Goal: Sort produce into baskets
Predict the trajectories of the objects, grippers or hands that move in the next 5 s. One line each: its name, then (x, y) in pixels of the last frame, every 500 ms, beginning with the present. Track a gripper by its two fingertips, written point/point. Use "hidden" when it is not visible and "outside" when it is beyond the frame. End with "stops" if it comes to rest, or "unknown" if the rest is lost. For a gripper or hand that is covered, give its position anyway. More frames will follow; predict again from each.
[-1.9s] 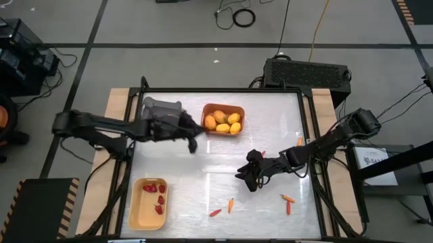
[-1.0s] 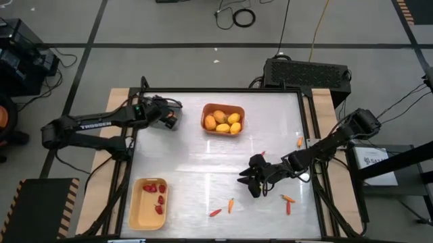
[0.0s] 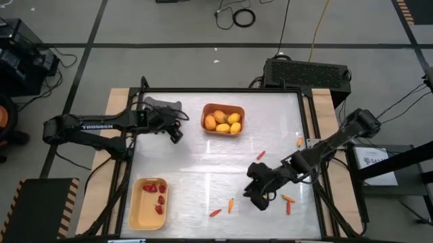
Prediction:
small orange carrot: (288, 198) hidden hidden hidden hidden hidden hidden (231, 183) (227, 185) stops
robot's left gripper: (178, 121)/(181, 125) (182, 127)/(185, 131) (186, 125)/(189, 130) (186, 125)/(188, 130) (186, 126)/(189, 130) (204, 147)/(204, 153) (217, 173)/(215, 180) (222, 179)/(221, 186) (222, 179)/(219, 190) (224, 174)/(224, 187) (230, 181)/(231, 193)
robot's right gripper: (244, 196)/(245, 192) (281, 198)/(283, 195) (281, 199)/(288, 191) (280, 199)/(287, 192) (281, 199)/(282, 198) (270, 198)/(270, 198) (242, 184)/(242, 184) (233, 178)/(233, 178) (234, 179)/(234, 179) (234, 179)/(234, 179) (239, 185)/(239, 185)

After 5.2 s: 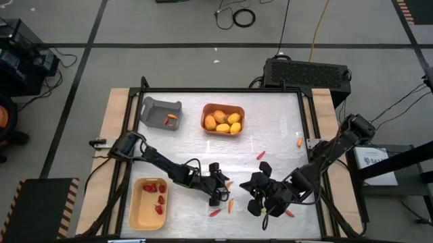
gray basket: (161, 113) (161, 113) (161, 113) (161, 113) (161, 113) (161, 114) (161, 116) (164, 120) stops
red chili pepper: (166, 121) (166, 121) (166, 121) (166, 121) hidden (166, 121) hidden hidden (170, 131) stops
small orange carrot: (172, 116) (172, 116) (172, 116) (172, 116) hidden hidden (173, 119) (175, 122) hidden (179, 125) (179, 125)
small orange carrot: (228, 186) (225, 178) (223, 171) (221, 167) hidden hidden hidden hidden hidden hidden hidden
robot's left gripper: (229, 179)/(230, 192) (229, 182)/(229, 189) (229, 179)/(229, 181) (206, 149)/(206, 150) (166, 115)/(167, 116) (160, 114)/(161, 117) (161, 115)/(164, 122) (174, 120)/(177, 126) (208, 129)/(208, 136) (244, 170)/(243, 179) (257, 159)/(260, 166)
robot's right gripper: (240, 185)/(240, 185) (240, 185)/(240, 185) (238, 186)/(238, 186) (234, 190)/(234, 190) (232, 189)/(232, 189) (231, 187)/(231, 187) (231, 187)/(231, 187) (229, 190)/(229, 190) (237, 198)/(237, 198) (252, 204)/(252, 204) (256, 199)/(256, 199)

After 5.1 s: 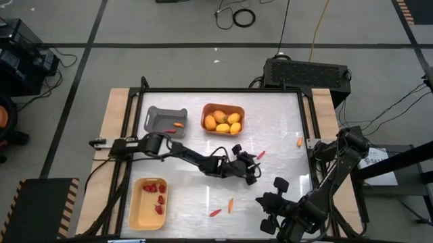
red chili pepper: (260, 155) (263, 152) (265, 151) (265, 151) (266, 151) (263, 153) hidden hidden hidden hidden (156, 131)
robot's left gripper: (257, 157)/(260, 164) (260, 153)/(264, 159) (260, 149)/(263, 155) (261, 150)/(265, 156) (261, 152)/(264, 157) (262, 155)/(262, 156) (233, 143)/(233, 144) (185, 117)/(185, 119) (159, 118)/(160, 120) (153, 116)/(155, 122) (167, 122)/(169, 128)
robot's right gripper: (257, 199)/(257, 199) (257, 195)/(257, 195) (264, 185)/(264, 185) (264, 185)/(264, 185) (264, 185)/(264, 185) (264, 186)/(264, 186) (262, 188)/(262, 188) (260, 190)/(260, 190) stops

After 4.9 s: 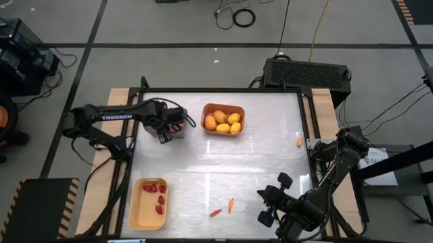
robot's left gripper: (161, 120)/(163, 126) (194, 134)/(196, 140) (215, 199)/(212, 207) (220, 209)/(220, 217) (216, 210)/(216, 218) (216, 213)/(216, 216) (213, 197)/(212, 199) (183, 142)/(183, 143) (167, 114)/(167, 115) (163, 113)/(163, 116) (162, 111)/(164, 117)

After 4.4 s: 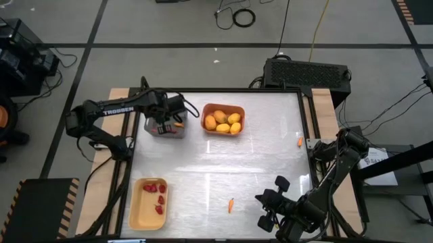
robot's left gripper: (163, 113)/(163, 115) (162, 111)/(164, 117) (167, 118)/(169, 123) (194, 145)/(194, 151) (205, 168)/(203, 175) (205, 166)/(203, 174) (205, 165)/(204, 172) (207, 164)/(205, 171) (206, 164)/(205, 172) (193, 148)/(192, 155) (173, 110)/(175, 117)
robot's right gripper: (256, 196)/(256, 196) (256, 196)/(256, 196) (256, 196)/(256, 196) (267, 194)/(267, 194) (283, 157)/(283, 156) (299, 151)/(304, 145) (294, 148)/(301, 142) (299, 148)/(304, 144) (298, 146)/(299, 145) (279, 135)/(280, 134) (223, 124)/(224, 123)

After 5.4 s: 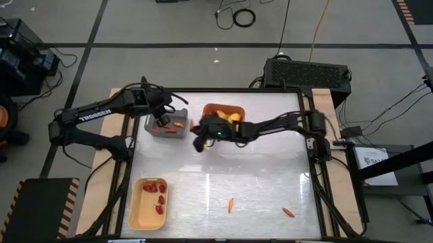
red chili pepper: (288, 212) (288, 212) (288, 212) (288, 212) (288, 212) hidden hidden hidden hidden hidden (212, 149)
small orange carrot: (191, 125) (178, 121) (183, 124) stops
robot's left gripper: (160, 101)/(163, 107) (154, 108)/(157, 114) (156, 108)/(159, 113) (170, 112)/(172, 118) (194, 132)/(195, 138) (210, 171)/(208, 178) (216, 184)/(214, 192) (217, 184)/(215, 191) (217, 184)/(215, 192) (202, 177)/(199, 184) (189, 152)/(189, 159)
robot's right gripper: (191, 129)/(192, 128) (177, 124)/(178, 123) (180, 127)/(184, 121) (203, 144)/(205, 137) (244, 191)/(246, 182) (272, 214)/(276, 206) (288, 219)/(292, 212) (287, 217)/(291, 211) (288, 214)/(289, 213) (266, 197)/(267, 196) (210, 148)/(210, 147)

